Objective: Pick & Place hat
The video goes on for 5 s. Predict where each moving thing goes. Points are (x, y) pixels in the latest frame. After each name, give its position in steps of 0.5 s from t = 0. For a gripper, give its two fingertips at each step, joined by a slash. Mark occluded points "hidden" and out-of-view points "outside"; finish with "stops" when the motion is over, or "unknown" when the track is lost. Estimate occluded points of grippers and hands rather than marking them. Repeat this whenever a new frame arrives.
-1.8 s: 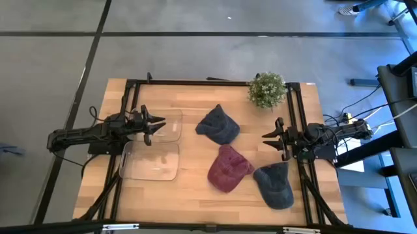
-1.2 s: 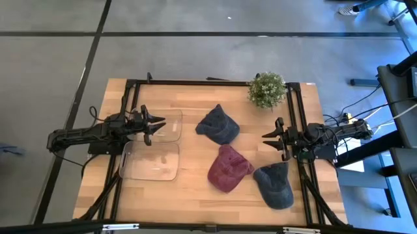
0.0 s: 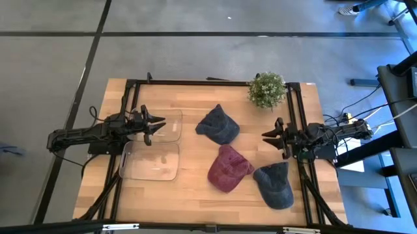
robot's left gripper: (165, 119)/(166, 123) (165, 116)/(165, 120) (164, 115)/(165, 118) (162, 110)/(164, 116) (163, 109)/(166, 115) (171, 109)/(173, 116) (196, 98)/(198, 105) (209, 111)/(210, 118) (206, 114)/(208, 120) (207, 117)/(208, 118) (208, 112)/(209, 113)
robot's right gripper: (263, 138)/(262, 134) (264, 125)/(264, 122) (265, 120)/(266, 118) (268, 114)/(269, 112) (274, 108)/(276, 107) stops

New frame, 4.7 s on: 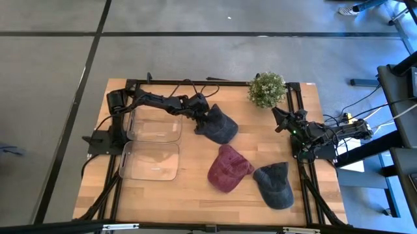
blue denim cap: (217, 125) (212, 123) (194, 132) (157, 147) (142, 154) (145, 159) (137, 162) stops
robot's left gripper: (207, 117)/(207, 118) (207, 108)/(208, 109) (182, 121)/(182, 122) (154, 142)/(154, 143) (142, 152)/(142, 153) (137, 164)/(137, 165) (131, 163)/(132, 164) (127, 161)/(128, 161) (127, 157)/(129, 157) (124, 156)/(131, 157) (132, 141)/(139, 143)

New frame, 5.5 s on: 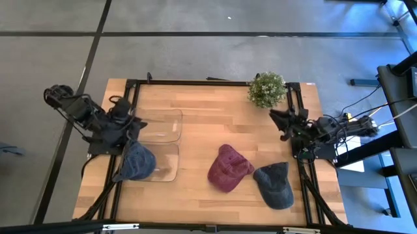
maroon cap: (229, 169) (229, 169) (229, 169) (228, 169) (227, 169) (227, 169) (226, 167) (220, 155) (215, 143) (205, 135) (205, 130)
robot's left gripper: (143, 120)/(148, 124) (174, 112)/(177, 119) (192, 115)/(195, 122) (197, 119)/(199, 126) (201, 116)/(203, 123) (201, 116)/(203, 123) (201, 116)/(203, 123) (204, 114)/(206, 121) (205, 110)/(208, 115) (205, 115)/(206, 121) (205, 117)/(204, 123)
robot's right gripper: (269, 113)/(270, 110) (248, 147)/(249, 144) (247, 172)/(249, 169) (247, 174)/(247, 170) (242, 175)/(242, 170) (245, 174)/(244, 164) (244, 169)/(244, 164) (239, 148)/(239, 148) (225, 133)/(225, 133) (215, 128)/(215, 128) (214, 124)/(214, 124)

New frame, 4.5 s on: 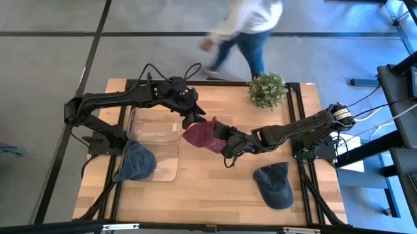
maroon cap: (205, 135) (205, 130) (205, 128) (206, 127) (206, 125) (183, 120) (160, 114) (153, 114) (153, 119) (145, 124) (141, 126)
robot's left gripper: (205, 115)/(206, 121) (205, 117)/(204, 123) (203, 118)/(203, 123) (202, 120)/(202, 121) (202, 114)/(202, 115) (186, 92)/(186, 92) (157, 96)/(157, 96) (150, 107)/(150, 106) (150, 110)/(151, 110) (144, 114)/(145, 114) (139, 112)/(140, 112)
robot's right gripper: (215, 128)/(215, 128) (214, 124)/(214, 124) (214, 124)/(214, 124) (214, 124)/(213, 124) (214, 125)/(213, 122) (220, 125)/(220, 120) (226, 125)/(226, 120) stops

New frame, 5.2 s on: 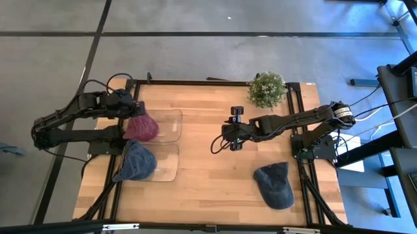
robot's left gripper: (139, 111)/(140, 111) (139, 110)/(141, 111) (133, 100)/(139, 101) (130, 89)/(136, 90) (166, 90)/(170, 93) (191, 101)/(194, 106) stops
robot's right gripper: (225, 128)/(225, 123) (225, 128)/(225, 122) (224, 126)/(225, 120) (222, 132)/(224, 127) (241, 149)/(243, 144) (271, 169)/(275, 166) (280, 176)/(285, 174) (282, 179)/(288, 177) (279, 180)/(289, 177) (273, 179)/(284, 179) (276, 179)/(287, 178)

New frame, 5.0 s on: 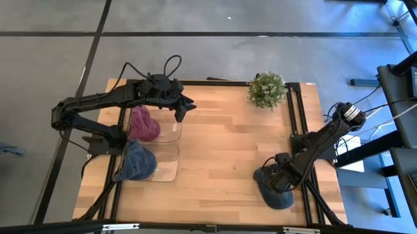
blue denim cap: (274, 185) (272, 183) (254, 165) (234, 131) (215, 119) (211, 118) (208, 117) (199, 126) (186, 139) (174, 151) (159, 151)
robot's left gripper: (193, 102)/(196, 106) (193, 102)/(196, 106) (193, 102)/(196, 106) (195, 113)/(197, 121) (199, 111)/(202, 118) (199, 108)/(202, 115) (200, 107)/(202, 110) (202, 113)/(202, 114) (186, 124)/(186, 124) (170, 141)/(170, 141) (157, 147)/(158, 147)
robot's right gripper: (276, 179)/(287, 178) (279, 175)/(282, 175) (259, 158)/(259, 158) (242, 124)/(242, 124) (223, 113)/(223, 112) (220, 112)/(220, 112) (218, 111)/(218, 111) (215, 113)/(215, 111) (223, 105)/(229, 94) (236, 90)/(245, 80) (235, 85)/(245, 77)

